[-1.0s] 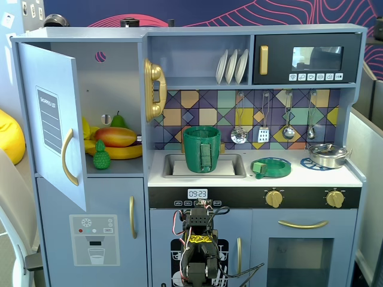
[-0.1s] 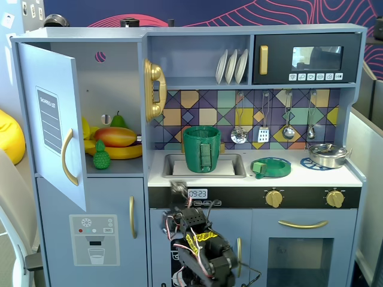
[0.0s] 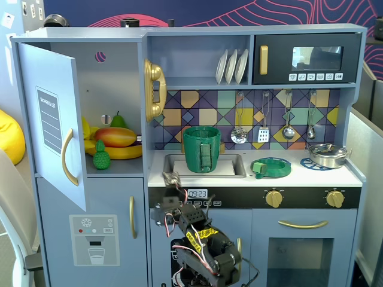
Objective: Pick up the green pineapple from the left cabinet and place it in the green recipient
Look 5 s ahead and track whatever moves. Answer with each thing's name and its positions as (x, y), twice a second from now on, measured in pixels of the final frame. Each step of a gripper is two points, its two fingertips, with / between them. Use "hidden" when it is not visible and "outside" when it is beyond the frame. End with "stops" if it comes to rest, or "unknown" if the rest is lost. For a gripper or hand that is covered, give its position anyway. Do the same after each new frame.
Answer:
green toy pineapple: (101, 155) (101, 155) (101, 155) (101, 155) (101, 155) (101, 155) (99, 155) (100, 154) (120, 146) (160, 124) hidden
gripper: (160, 211)/(159, 211) (138, 171)/(128, 175) (124, 157)/(104, 163) (119, 153)/(99, 160) (113, 150)/(93, 157) (112, 144)/(92, 151) (104, 147)/(85, 154) (99, 149)/(93, 151) (117, 141)/(112, 145) (178, 115)/(171, 117) (201, 111)/(195, 111)

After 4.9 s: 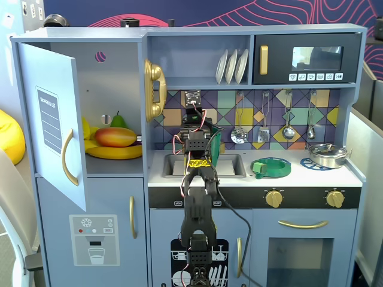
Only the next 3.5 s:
gripper: (200, 109)/(194, 110) (207, 112)/(194, 114) (214, 112)/(191, 114) (205, 129)/(174, 129) (210, 221)/(183, 219) (208, 257)/(198, 256) (208, 262)/(207, 262) (208, 262)/(208, 262)

